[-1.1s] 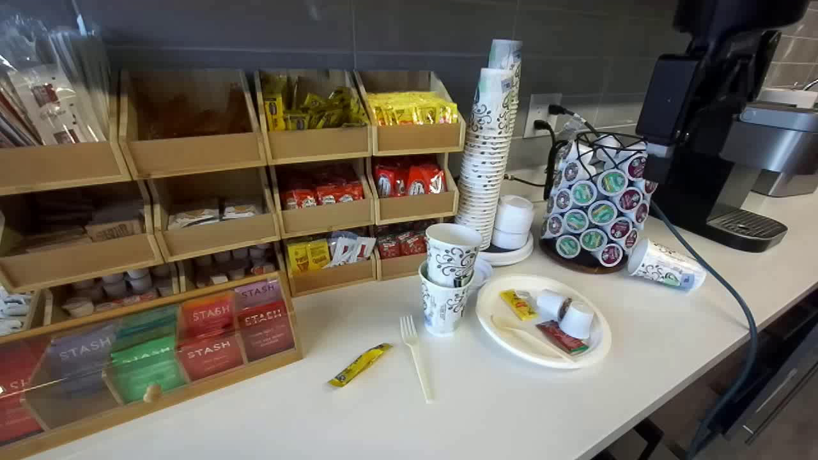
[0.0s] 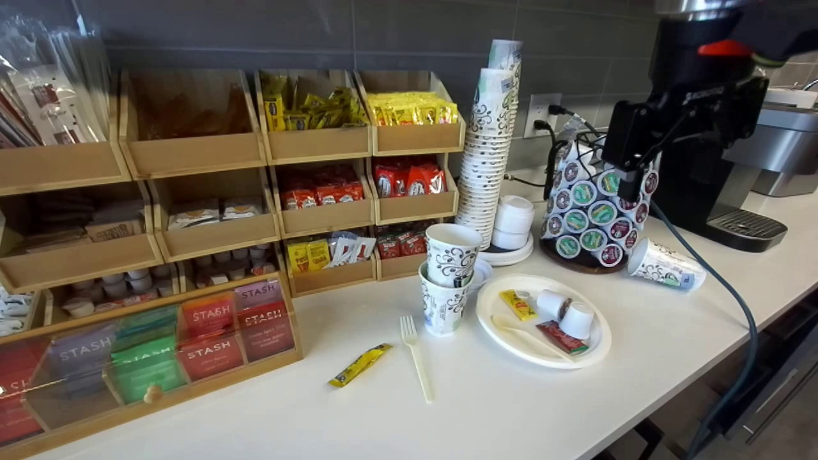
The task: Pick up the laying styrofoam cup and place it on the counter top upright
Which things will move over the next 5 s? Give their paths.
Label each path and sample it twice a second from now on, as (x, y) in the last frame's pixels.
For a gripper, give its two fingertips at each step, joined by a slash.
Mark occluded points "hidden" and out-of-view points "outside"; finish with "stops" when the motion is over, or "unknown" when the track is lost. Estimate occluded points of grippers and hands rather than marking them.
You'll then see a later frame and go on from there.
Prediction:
gripper: (697, 180)/(629, 198) (692, 226)/(622, 236) (689, 227)/(619, 237) (671, 232)/(613, 234) (694, 231)/(642, 238) (711, 233)/(656, 244) (703, 257)/(648, 264) (693, 256)/(640, 261) (687, 256)/(634, 258) (707, 255)/(653, 259) (696, 254)/(670, 256)

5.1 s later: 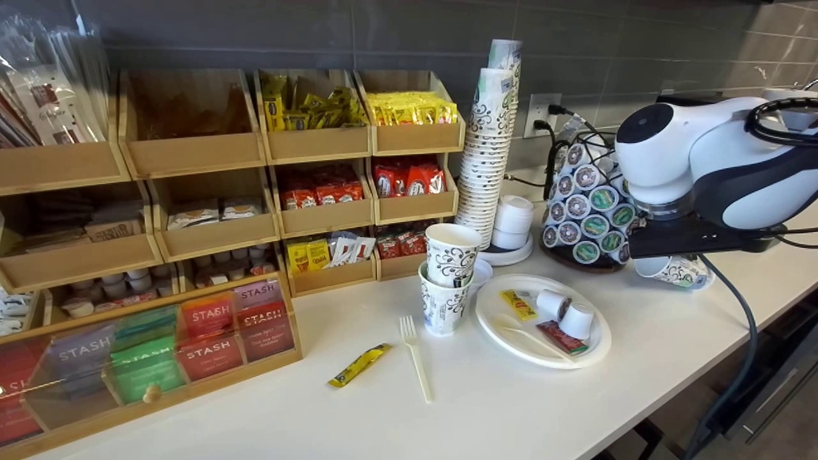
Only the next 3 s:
patterned disposable cup: (671, 266) (672, 275) (673, 284) (673, 292) (658, 281) (643, 268) (633, 286)
gripper: (694, 254)/(672, 256) (691, 247)/(689, 247) (706, 252)/(705, 252) (694, 291)/(692, 291) (679, 277)/(677, 277) (662, 265)/(660, 265) (660, 287)/(650, 286)

